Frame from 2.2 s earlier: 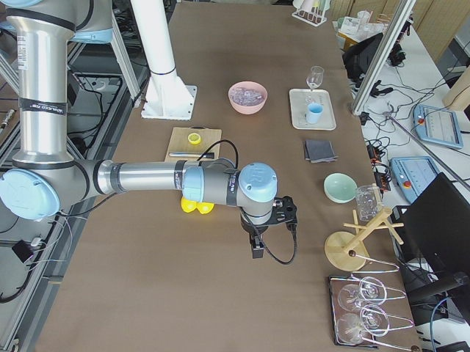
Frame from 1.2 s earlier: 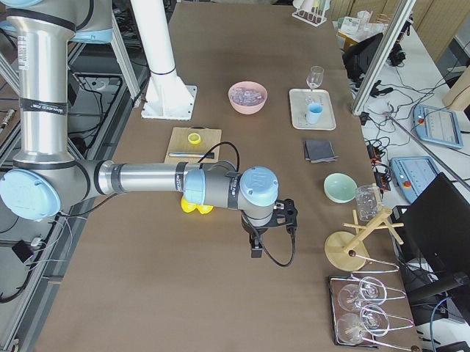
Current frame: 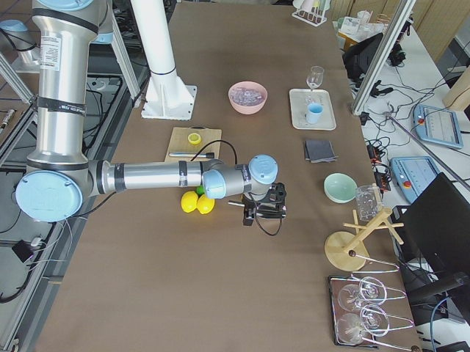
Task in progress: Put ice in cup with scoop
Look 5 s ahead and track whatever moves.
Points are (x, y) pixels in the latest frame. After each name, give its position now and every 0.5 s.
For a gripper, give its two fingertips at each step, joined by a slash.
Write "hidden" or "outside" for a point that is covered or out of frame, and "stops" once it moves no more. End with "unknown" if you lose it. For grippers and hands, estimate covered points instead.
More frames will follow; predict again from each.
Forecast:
metal ice scoop: (264, 208) (264, 208) (264, 208) (264, 208) (264, 208) (264, 193) (266, 176) (269, 162) (272, 147) (272, 137) (269, 132)
robot's right gripper: (246, 199)/(245, 220) (244, 194)/(242, 214) (241, 193)/(239, 212) (238, 195)/(236, 214) (236, 202)/(235, 210) (233, 197)/(232, 201) (241, 165)/(240, 170) (249, 147)/(250, 151) (250, 154)/(253, 158) (249, 168)/(253, 171) (253, 166)/(259, 167)

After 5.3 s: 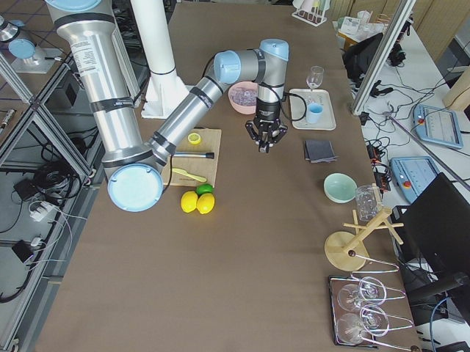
metal ice scoop: (267, 128) (262, 118) (258, 108) (256, 108) (255, 108) (255, 108) (255, 108) (255, 108) (254, 107) (252, 108) (249, 110)
robot's left gripper: outside/(270, 2) outside/(266, 3) outside/(265, 3) outside/(265, 3) outside/(265, 3) outside/(265, 3) outside/(266, 3) outside/(265, 3) (271, 1)/(269, 6) (276, 18)/(269, 23) (278, 25)/(269, 29)
robot's right gripper: (260, 152)/(266, 153) (261, 137)/(267, 137) (252, 132)/(258, 132) (251, 132)/(256, 132) (250, 132)/(256, 132) (250, 132)/(256, 132) (250, 132)/(255, 132) (250, 132)/(255, 132) (250, 132)/(255, 132) (248, 131)/(254, 131) (244, 132)/(250, 132)

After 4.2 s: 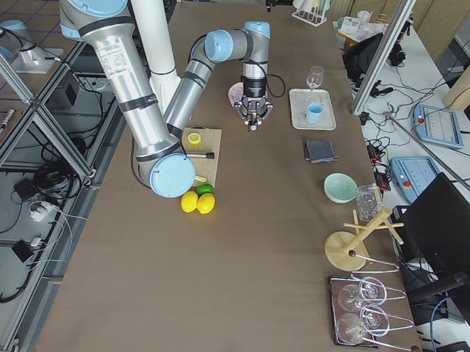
metal ice scoop: (254, 107) (251, 109) (248, 110) (249, 108) (249, 107) (259, 97) (266, 90) (259, 90) (253, 91) (248, 91) (249, 92)
robot's left gripper: (274, 8)/(269, 13) (278, 22)/(270, 26) (276, 31)/(266, 35) (269, 56)/(257, 58) (264, 70)/(250, 74) (264, 77)/(251, 81) (262, 78)/(249, 81) (257, 79)/(243, 81) (253, 81)/(239, 83) (251, 85)/(237, 88) (251, 87)/(236, 89)
robot's right gripper: (249, 131)/(255, 131) (246, 132)/(251, 132) (244, 135)/(249, 135) (243, 134)/(249, 135) (248, 124)/(253, 125) (263, 112)/(268, 113) (262, 104)/(267, 106) (258, 100)/(263, 101) (244, 100)/(249, 101) stops

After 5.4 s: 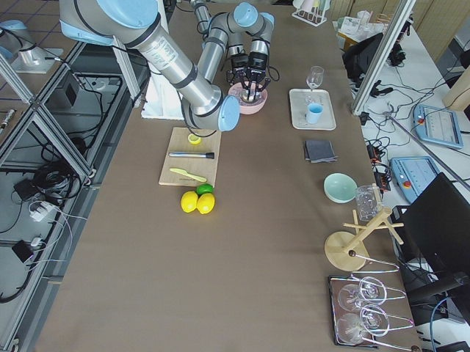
robot's right gripper: (249, 101)/(253, 102) (253, 103)/(257, 104) (255, 102)/(259, 103) (252, 101)/(257, 102) (249, 103)/(253, 104) (245, 110)/(250, 110) (243, 113)/(247, 114) stops

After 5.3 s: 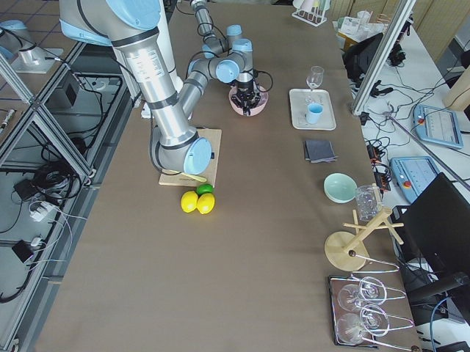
metal ice scoop: (246, 97) (257, 95) (268, 93) (279, 93) (287, 102) (294, 102) (297, 100) (298, 99) (300, 97) (299, 96) (297, 100)
robot's left gripper: (251, 90)/(236, 93) (251, 90)/(236, 93) (252, 89)/(237, 92) (261, 79)/(247, 82) (273, 64)/(260, 67) (283, 46)/(273, 52) (284, 20)/(279, 24) (273, 7)/(273, 11) (268, 4)/(267, 9) outside outside
robot's right gripper: (245, 114)/(249, 114) (249, 106)/(253, 107) (259, 106)/(263, 107) (259, 110)/(262, 112) (261, 111)/(263, 114) (275, 102)/(278, 105) (281, 98)/(283, 101) (288, 97)/(290, 99) (282, 94)/(285, 97) (280, 95)/(283, 98) (277, 95)/(279, 98)

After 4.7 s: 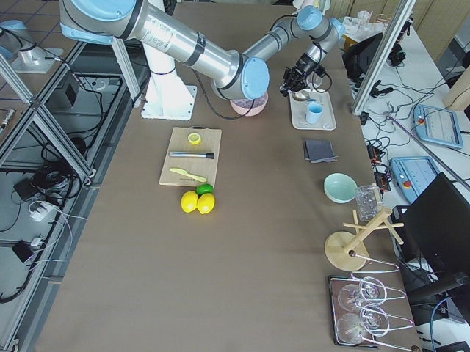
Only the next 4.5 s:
metal ice scoop: (299, 95) (295, 104) (286, 130) (279, 155) (273, 176) (270, 187) (268, 194) (267, 199) stops
robot's right gripper: (280, 94)/(283, 96) (268, 104)/(270, 107) (256, 134)/(257, 137) (251, 164)/(251, 167) (244, 181)/(244, 185) (240, 194)/(240, 198) (239, 198)/(239, 202) (242, 191)/(242, 203) (254, 180)/(255, 199) (265, 187)/(269, 209)

